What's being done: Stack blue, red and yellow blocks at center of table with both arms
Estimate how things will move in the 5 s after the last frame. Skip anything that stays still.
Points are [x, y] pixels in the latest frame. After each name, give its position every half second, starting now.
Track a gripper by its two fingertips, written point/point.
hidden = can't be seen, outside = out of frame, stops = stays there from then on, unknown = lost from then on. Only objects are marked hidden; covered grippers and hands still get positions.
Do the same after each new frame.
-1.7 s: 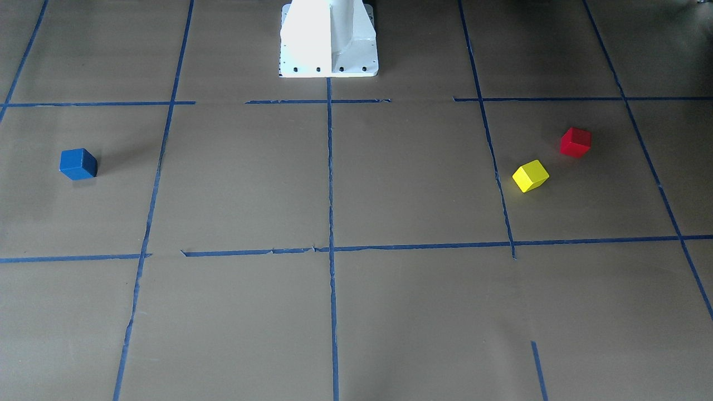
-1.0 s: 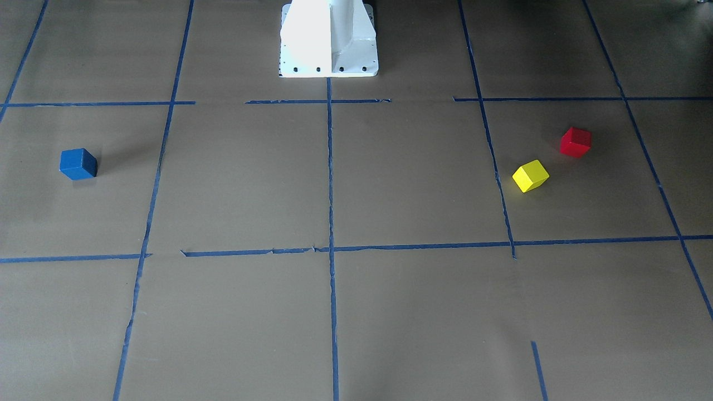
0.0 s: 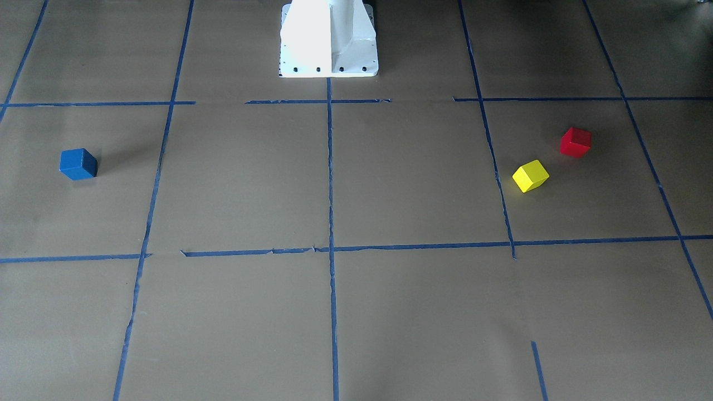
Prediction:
blue block: [78, 164] [78, 164] [78, 164] [78, 164] [77, 164] [76, 165] [139, 171] [204, 177] [249, 180] [293, 183] [332, 186]
robot's right gripper: outside [28, 156]/outside [66, 159]/[25, 164] [88, 157]/[47, 163] [91, 161]/[50, 167] [94, 165]/[60, 170] [121, 170]/[98, 174] [230, 176]/[207, 180] [318, 188]/[295, 188] [343, 191]/[321, 190] [345, 190]/[322, 188]

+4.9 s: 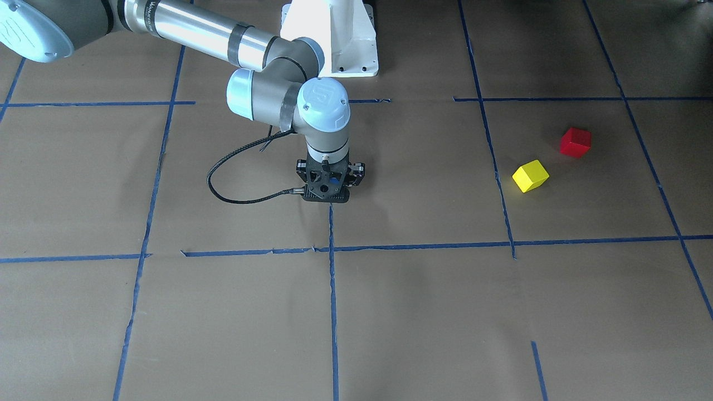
robot's left gripper: outside outside [709, 130]/[668, 119] [625, 144]/[588, 130] [611, 139]/[575, 127] [597, 141]/[563, 131] [592, 148]/[559, 140] [582, 150]/[561, 144] [549, 142]/[527, 136] [452, 125]/[428, 122] [375, 161]/[350, 159]
robot's right gripper: [345, 189]/[322, 188] [355, 186]/[318, 186] [347, 170]/[304, 171] [300, 172]/[255, 175] [291, 175]/[246, 179] [292, 172]/[247, 177] [288, 169]/[243, 173] [287, 168]/[242, 172] [278, 162]/[233, 167] [264, 165]/[219, 168] [231, 166]/[185, 169]

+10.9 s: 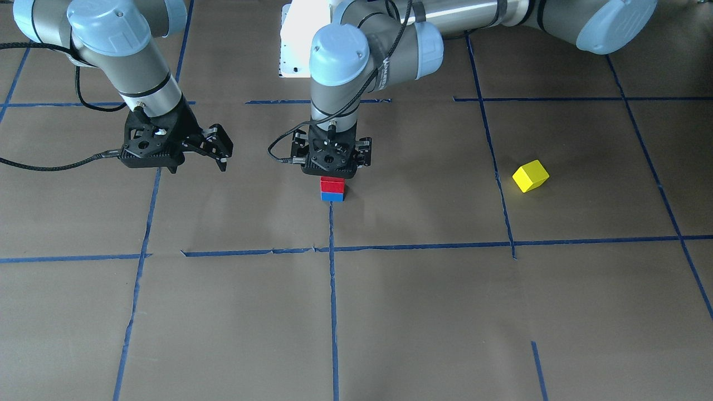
yellow block: [530, 175] [530, 175] [530, 175] [530, 175] [530, 175] [530, 175] [531, 175] [527, 175] [496, 165] [429, 149] [382, 146]
robot's left gripper: [351, 174]/[309, 169] [415, 163]/[372, 157] [513, 154]/[472, 149] [553, 153]/[515, 156] [551, 161]/[518, 170] [550, 166]/[518, 177] [550, 172]/[518, 184] [539, 180]/[519, 187] [510, 171]/[490, 176] [445, 154]/[421, 156] [376, 154]/[350, 153]
robot's right gripper: [222, 168]/[177, 170] [215, 169]/[169, 171] [198, 167]/[152, 169] [184, 172]/[137, 173] [184, 172]/[137, 173] [186, 173]/[139, 173] [187, 172]/[140, 173] [189, 172]/[142, 173] [192, 172]/[145, 173] [187, 173]/[141, 174] [156, 171]/[107, 173]

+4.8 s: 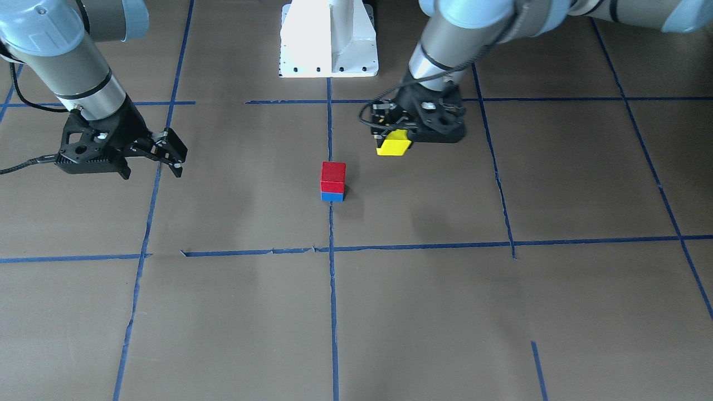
yellow block: [393, 140] [369, 153] [344, 166] [333, 169] [332, 168] [331, 166] stops
robot's left gripper: [407, 148]/[382, 147] [349, 168]/[322, 168] [347, 180]/[320, 181] [344, 177]/[318, 178] [343, 176]/[317, 177] [343, 175]/[317, 176] [343, 174]/[318, 175] [344, 174]/[318, 175] [342, 171]/[316, 172] [347, 163]/[304, 163] [369, 150]/[324, 149]
robot's right gripper: [176, 173]/[128, 175] [133, 169]/[84, 172] [129, 168]/[79, 172] [131, 168]/[81, 172] stops

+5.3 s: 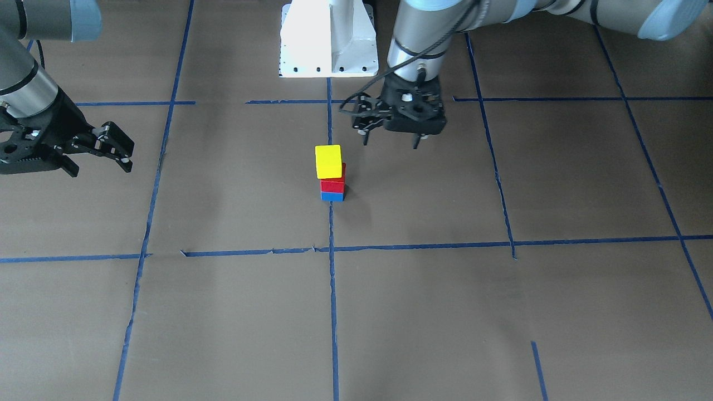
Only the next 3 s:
robot's left gripper: [411, 148]/[365, 144] [530, 155]/[484, 147] [679, 144]/[631, 133] outside stops
robot's right gripper: [127, 169]/[77, 173] [76, 169]/[23, 176] outside outside outside outside outside

